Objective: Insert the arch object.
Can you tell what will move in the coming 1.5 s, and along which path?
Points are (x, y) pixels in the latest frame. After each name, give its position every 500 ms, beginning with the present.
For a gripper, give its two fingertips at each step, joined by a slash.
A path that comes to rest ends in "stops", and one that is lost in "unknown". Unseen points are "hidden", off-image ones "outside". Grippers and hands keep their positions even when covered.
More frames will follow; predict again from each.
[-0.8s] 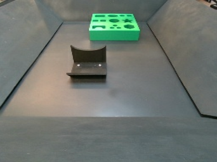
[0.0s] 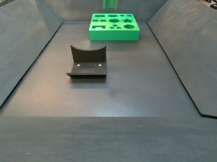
green arch peg: (110, 2) (106, 7) (102, 12) (99, 19)
robot gripper: outside (96, 5)/(112, 5) (95, 9)/(110, 9) (91, 17)/(106, 17)

